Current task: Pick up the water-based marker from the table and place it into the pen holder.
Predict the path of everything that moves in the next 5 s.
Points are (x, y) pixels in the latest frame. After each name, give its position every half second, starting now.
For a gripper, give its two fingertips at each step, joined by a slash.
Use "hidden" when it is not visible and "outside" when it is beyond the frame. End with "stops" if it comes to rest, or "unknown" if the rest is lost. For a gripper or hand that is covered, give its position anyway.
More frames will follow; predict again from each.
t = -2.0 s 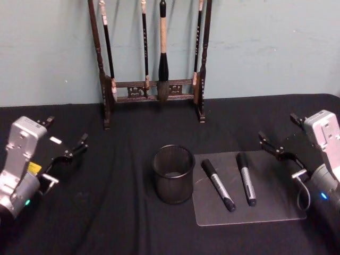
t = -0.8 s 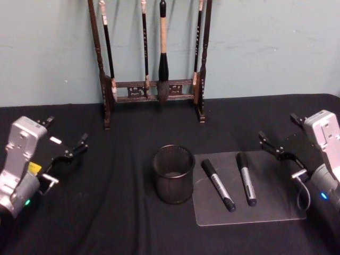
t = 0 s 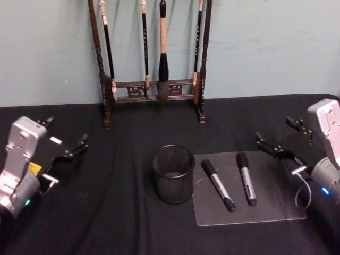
black and silver marker: (246, 179) (246, 179) (246, 179) (246, 179) (246, 179) (246, 179) (247, 179) (251, 178) (247, 171) (228, 143) (209, 114)
robot's right gripper: (260, 136)/(289, 121) (246, 155)/(271, 141) (241, 169)/(265, 154) (238, 175)/(261, 160) (235, 176)/(258, 161) (235, 178)/(259, 163) (238, 175)/(254, 165) (244, 171)/(250, 168) (245, 168)/(250, 165) (241, 118)/(247, 114) (210, 93)/(216, 89)

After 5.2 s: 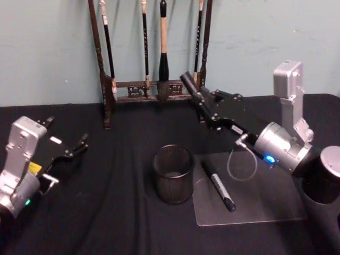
black and silver marker: (202, 103) (175, 120) (166, 128) (162, 133) (162, 137) (163, 155) (165, 165) (167, 163) stops
robot's right gripper: (196, 96)/(201, 92) (169, 113)/(174, 109) (157, 123)/(161, 118) (156, 130)/(160, 126) (156, 131)/(160, 127) (150, 135)/(163, 122) (147, 139)/(167, 119) (157, 129)/(178, 108) (195, 125)/(218, 106) (211, 151)/(233, 133) (206, 175)/(226, 156)

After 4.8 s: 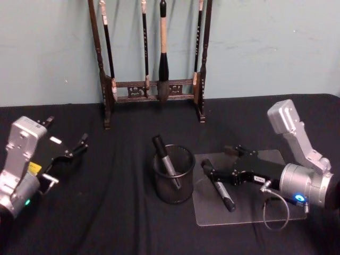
black and silver marker: (218, 185) (218, 185) (218, 185) (218, 185) (218, 185) (218, 185) (218, 185) (219, 179) (219, 163) (210, 123) (183, 118)
robot's right gripper: (207, 170)/(227, 150) (205, 178)/(225, 160) (202, 183)/(221, 164) (202, 184)/(221, 164) (202, 186)/(221, 166) (202, 187)/(221, 167) (205, 182)/(216, 170) (209, 179)/(214, 174) (210, 156)/(215, 151) (200, 115)/(205, 110) (169, 110)/(174, 105)

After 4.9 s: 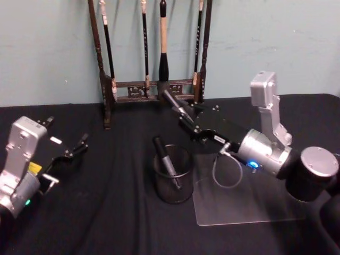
black and silver marker: (167, 162) (167, 162) (167, 162) (167, 162) (164, 168) stops
black and silver marker: (185, 116) (177, 123) (169, 130) (164, 134) (167, 157) (168, 162) stops
robot's right gripper: (175, 110)/(180, 105) (158, 116)/(163, 111) (155, 122)/(160, 117) (154, 127)/(159, 122) (151, 128)/(160, 119) (147, 133)/(165, 115) (159, 116)/(181, 97) (205, 105)/(231, 90) (236, 136)/(264, 120) stops

